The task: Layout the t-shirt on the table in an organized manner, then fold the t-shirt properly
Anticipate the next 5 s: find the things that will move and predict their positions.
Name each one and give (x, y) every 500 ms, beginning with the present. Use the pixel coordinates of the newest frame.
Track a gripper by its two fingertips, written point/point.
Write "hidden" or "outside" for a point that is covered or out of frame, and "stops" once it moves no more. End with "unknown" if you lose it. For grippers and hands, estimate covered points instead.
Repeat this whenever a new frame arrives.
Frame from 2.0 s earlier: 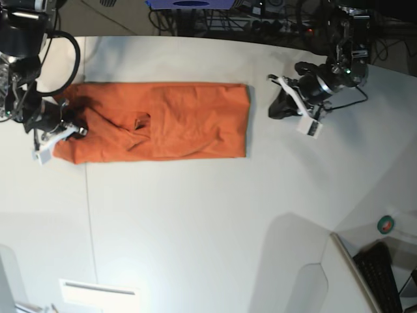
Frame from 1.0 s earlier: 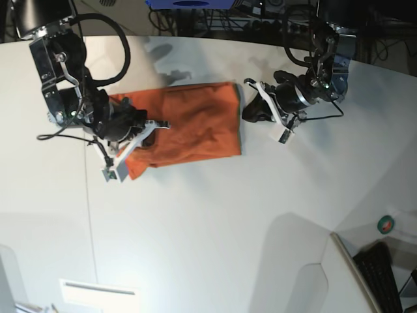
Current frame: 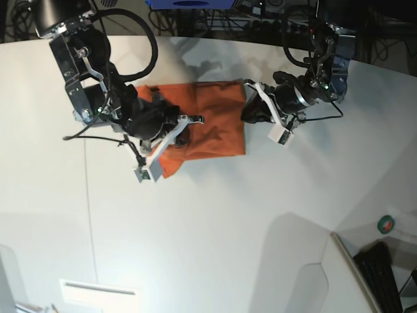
orange t-shirt: (190, 123) (195, 122) (195, 121) (195, 121) (194, 120) (193, 118) (194, 117) (194, 117) (195, 118) (197, 121) (200, 124)
robot's left gripper: (245, 119)/(245, 119) (245, 119)/(244, 119) (245, 119)/(245, 119) (260, 110)/(260, 110) (367, 111)/(367, 111) (370, 105)/(370, 105) (375, 99)/(375, 99) (368, 99)/(368, 99) (377, 98)/(377, 98) (378, 98)/(378, 98) (375, 94)/(375, 94)
robot's right gripper: (185, 143)/(183, 143) (199, 141)/(197, 141) (199, 135)/(197, 135) (196, 136)/(194, 136) (222, 124)/(200, 126) (246, 121)/(224, 127) (222, 139)/(211, 141) (219, 138)/(218, 138) (238, 120)/(222, 126) (249, 138)/(220, 148) (238, 153)/(237, 153)

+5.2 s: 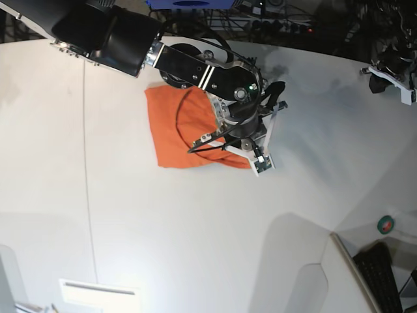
orange t-shirt: (201, 125) (203, 127) (205, 128) (205, 128) (205, 127) (205, 126) (206, 125) (206, 125) (205, 123) (198, 114) (192, 104)
robot's left gripper: (374, 91)/(374, 91) (315, 105)/(315, 105) (269, 108)/(269, 108) (318, 112)/(318, 112) (342, 112)/(342, 112) (345, 114)/(345, 114) (340, 116)/(340, 116) (315, 137)/(292, 136) (277, 123)/(249, 125) (262, 127)/(236, 133) (236, 121)/(233, 120)
robot's right gripper: (246, 151)/(245, 151) (245, 161)/(244, 162) (243, 168)/(242, 168) (236, 159)/(235, 159) (263, 162)/(252, 165) (227, 144)/(227, 144) (239, 134)/(239, 135) (183, 167)/(182, 167) (141, 161)/(140, 161) (140, 162)/(139, 162) (73, 166)/(72, 166)

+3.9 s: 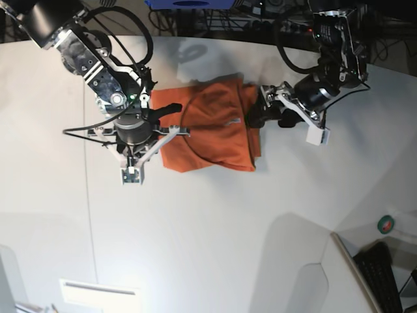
orange t-shirt: (206, 125) (199, 116) (193, 106) (210, 96) (211, 98) (199, 106) (196, 107) (195, 107) (194, 107) (187, 107) (181, 108)
robot's left gripper: (279, 125)/(250, 125) (263, 126)/(237, 131) (243, 125)/(241, 125) (229, 128)/(229, 125) (205, 140)/(205, 137) (197, 147)/(197, 144) (197, 147)/(196, 144) (196, 147)/(196, 144) (194, 146)/(194, 143) (183, 145)/(183, 142) (180, 143)/(179, 140)
robot's right gripper: (144, 162)/(143, 162) (142, 161)/(142, 161) (85, 164)/(84, 164) (61, 135)/(60, 135) (68, 120)/(68, 120) (152, 104)/(152, 104) (170, 85)/(170, 86) (167, 82)/(167, 82) (142, 94)/(142, 94) (90, 107)/(90, 107) (89, 109)/(88, 109)

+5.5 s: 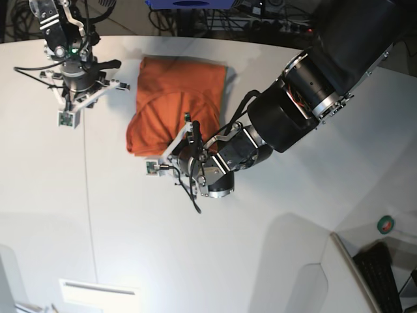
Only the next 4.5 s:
orange t-shirt: (177, 108) (177, 108) (181, 113) (184, 117) stops
robot's left gripper: (178, 143)/(177, 141) (178, 143)/(178, 140) (184, 163)/(183, 141) (177, 187)/(177, 158) (182, 219)/(177, 187) (270, 143)/(270, 143) (261, 20)/(261, 20) outside outside outside
robot's right gripper: (89, 109)/(88, 109) (89, 109)/(89, 108) (89, 109)/(89, 109) (90, 109)/(89, 109) (88, 111)/(88, 110) (49, 102)/(48, 102) outside outside outside outside

